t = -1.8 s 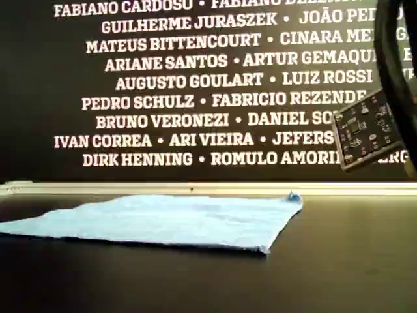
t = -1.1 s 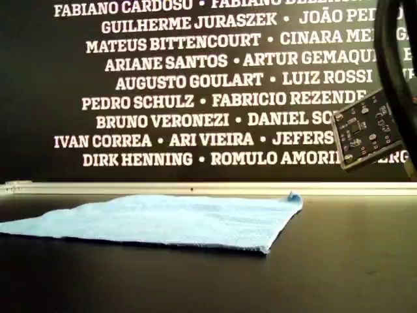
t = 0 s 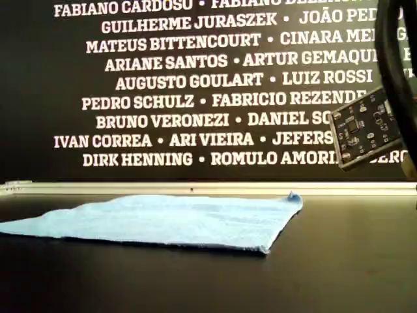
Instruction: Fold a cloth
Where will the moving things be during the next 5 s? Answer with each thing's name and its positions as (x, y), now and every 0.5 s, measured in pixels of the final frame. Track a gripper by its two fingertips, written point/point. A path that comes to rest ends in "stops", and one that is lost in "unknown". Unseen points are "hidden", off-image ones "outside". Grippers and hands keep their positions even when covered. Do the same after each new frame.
left gripper: outside outside outside outside outside outside outside (5, 231)/(22, 203) (7, 231)/(23, 203) (9, 231)/(19, 215) (10, 232)/(14, 226)
right gripper: (416, 208)/(416, 199) (416, 208)/(416, 198) (416, 203)/(412, 193) (389, 132)/(383, 125) (340, 170)/(332, 160) (323, 245)/(308, 208) (287, 250)/(272, 216) (251, 256)/(236, 223) (249, 255)/(234, 222) (249, 254)/(240, 234) (257, 252)/(252, 243)

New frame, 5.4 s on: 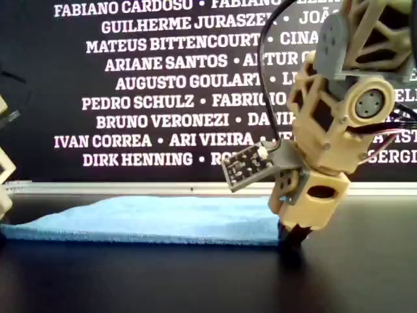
light blue cloth: (169, 222) (169, 226) (173, 218) (183, 193) (194, 191) (202, 190) (198, 195) (192, 202) (192, 208) stops
left gripper: (1, 239)/(4, 232) outside outside (66, 164)/(70, 159) (98, 173)/(102, 169) (112, 167)/(116, 164) (114, 174)/(119, 168) (115, 186)/(119, 177) (115, 195)/(120, 175) outside outside
right gripper: (287, 248)/(282, 242) (306, 250)/(300, 244) (313, 223)/(308, 217) (304, 151)/(298, 148) (297, 148)/(291, 145) (302, 154)/(297, 151) (307, 164)/(300, 159) (310, 176)/(302, 169) (312, 179)/(304, 171) outside outside

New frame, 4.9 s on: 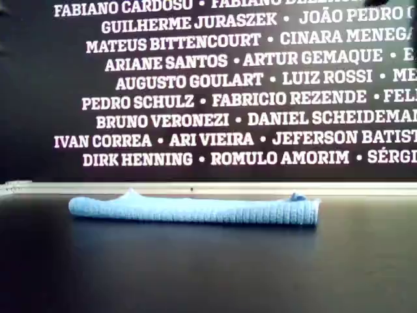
left gripper: outside outside outside outside outside outside outside (63, 222)/(78, 191) (69, 220)/(82, 190) (75, 218)/(87, 189) (75, 218)/(88, 189)
right gripper: outside outside outside (416, 194)/(414, 189) (398, 191)/(391, 188) (370, 195)/(361, 192) (339, 204)/(331, 201) (308, 213)/(301, 209) (299, 220)/(292, 207) (297, 222)/(289, 200) (301, 215)/(290, 189)

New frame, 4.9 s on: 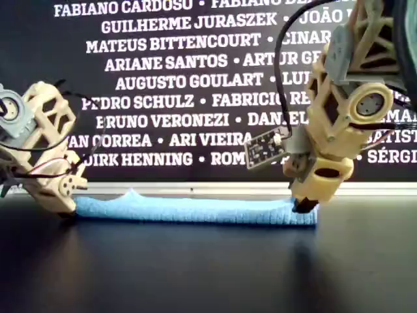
light blue cloth: (194, 210) (194, 210) (194, 210) (194, 211) (190, 213) (182, 220) (175, 227) (174, 230) (177, 231) (180, 232) (183, 233)
left gripper: (75, 218)/(87, 189) (78, 218)/(89, 189) (78, 218)/(89, 189) (77, 218)/(82, 208) (64, 222)/(68, 216) (29, 227)/(33, 220) (4, 234)/(6, 227) (0, 238)/(0, 231) outside outside outside
right gripper: (299, 212)/(289, 187) (310, 230)/(296, 199) (303, 228)/(291, 205) (304, 228)/(298, 218) (306, 228)/(301, 221) (318, 234)/(312, 227) (332, 237)/(325, 229) (338, 238)/(331, 231) (355, 211)/(347, 202) (376, 176)/(364, 165) (397, 142)/(382, 129)

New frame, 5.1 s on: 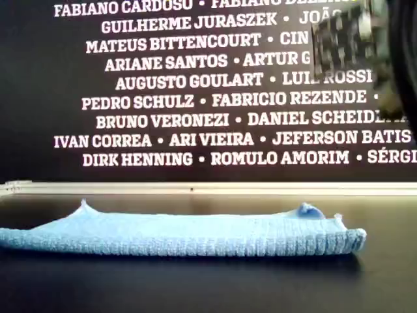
light blue cloth: (184, 233) (184, 233) (184, 233) (184, 233) (184, 233) (184, 233) (184, 233) (184, 233) (181, 233) (159, 227) (120, 221)
right gripper: (401, 135)/(386, 121) (412, 183)/(395, 178) (396, 261)/(401, 241) (381, 245)/(364, 211) (357, 254)/(338, 225) (352, 245)/(334, 210) (351, 240)/(332, 198) (349, 255)/(330, 220) (338, 243)/(324, 225) (256, 202)/(249, 197) (119, 174)/(112, 169)

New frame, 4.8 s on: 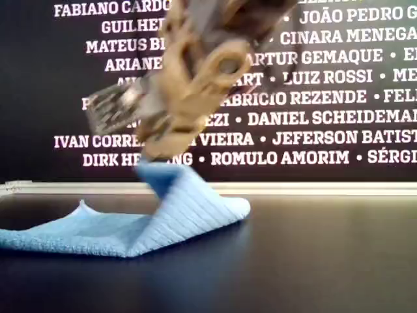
light blue cloth: (133, 218) (100, 224) (95, 226) stops
right gripper: (154, 168)/(147, 163) (67, 183)/(60, 178) (58, 189)/(45, 170) (138, 143)/(124, 108) outside outside outside (416, 99)/(408, 92) outside outside outside

